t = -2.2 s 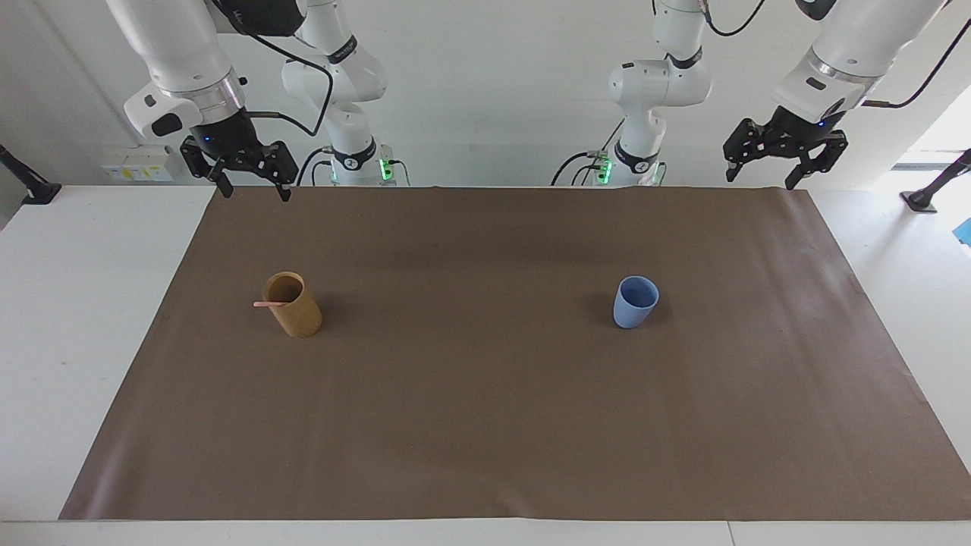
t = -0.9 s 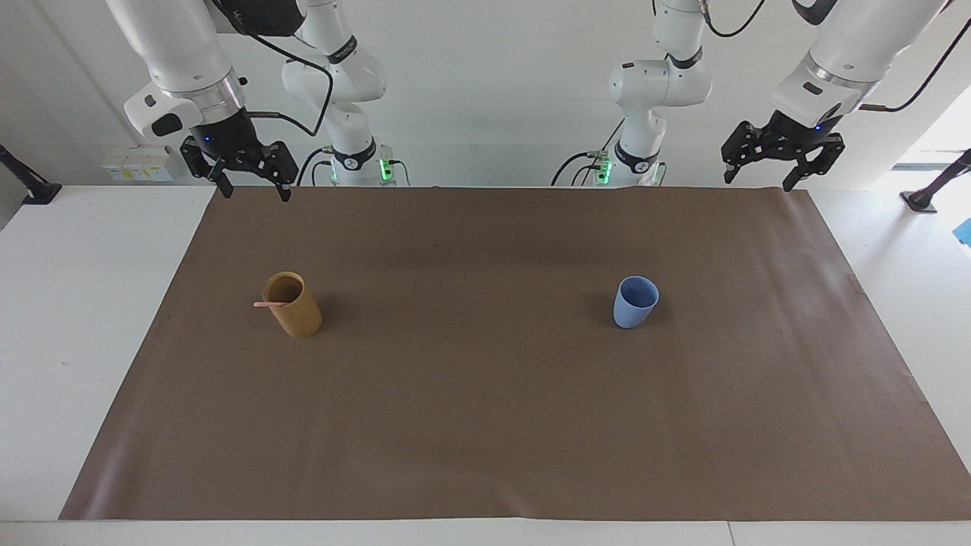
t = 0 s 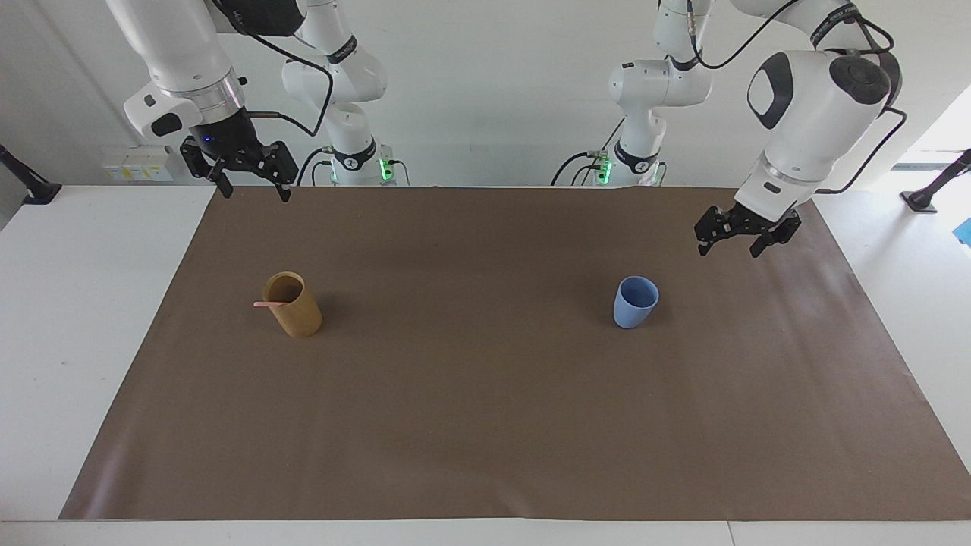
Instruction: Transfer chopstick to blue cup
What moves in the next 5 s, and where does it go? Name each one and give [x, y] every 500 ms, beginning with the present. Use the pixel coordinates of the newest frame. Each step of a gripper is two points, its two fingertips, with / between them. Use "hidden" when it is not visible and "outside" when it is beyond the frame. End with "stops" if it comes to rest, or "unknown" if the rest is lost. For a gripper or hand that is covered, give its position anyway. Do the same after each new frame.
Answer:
blue cup: [636, 302] [636, 302] [631, 300] [634, 298] [653, 279] [621, 264] [532, 293] [517, 297] [501, 301] [492, 302] [491, 303]
robot's left gripper: [650, 284]/[692, 281] [630, 299]/[669, 296] [637, 304]/[649, 303] [662, 298]/[663, 298] [644, 266]/[646, 266] [565, 292]/[567, 292] [541, 299]/[543, 299] [527, 302]/[529, 302] [510, 306]/[511, 306] [501, 306]/[511, 306] [500, 305]/[542, 302]

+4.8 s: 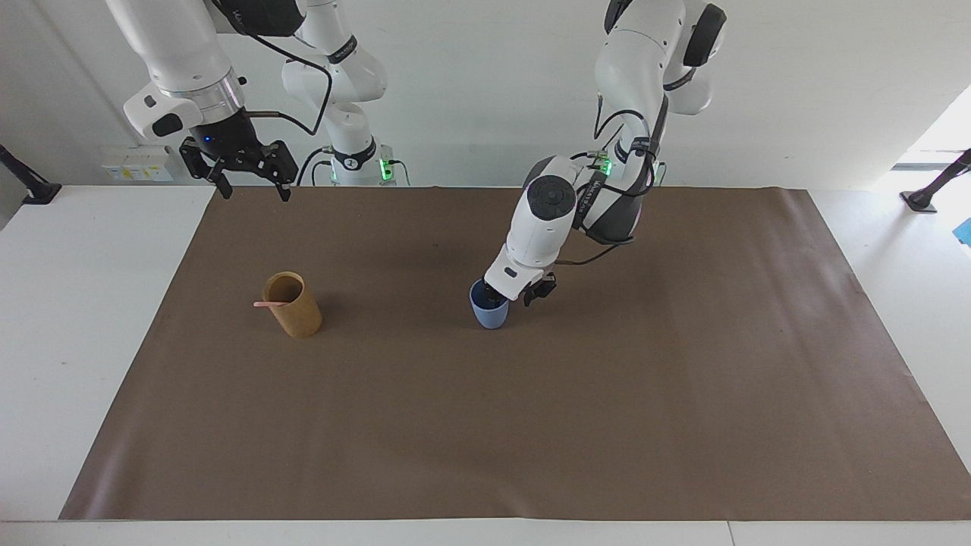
pink chopstick: [281, 305] [281, 305] [281, 305] [281, 305] [281, 305] [275, 294] [263, 270] [310, 258] [421, 254] [469, 259] [478, 275]
robot's left gripper: [495, 308]/[529, 306] [539, 296]/[584, 290] [610, 281]/[658, 282] [693, 276]/[743, 284] [749, 247]/[803, 255] [753, 189]/[808, 198] [751, 165]/[806, 174] stops
robot's right gripper: [228, 197]/[283, 200] [218, 236]/[273, 239] [216, 283]/[270, 286] [229, 304]/[273, 306] [251, 315]/[267, 316] [248, 304]/[253, 304] [227, 266]/[232, 266] [274, 252]/[279, 251] [410, 234]/[415, 233] [468, 257]/[473, 256] [474, 274]/[479, 273]

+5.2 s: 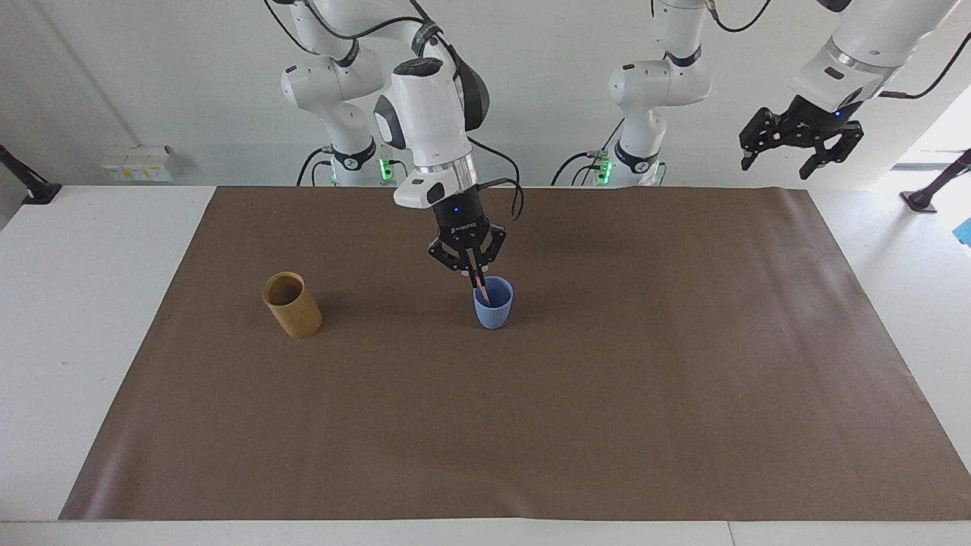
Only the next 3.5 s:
pink chopstick: [479, 282] [486, 303] stops
robot's right gripper: [477, 285]/[482, 283] [462, 291]/[497, 284] [362, 269]/[413, 270] [272, 214]/[325, 219] [239, 199]/[294, 207] [225, 190]/[279, 200] stops

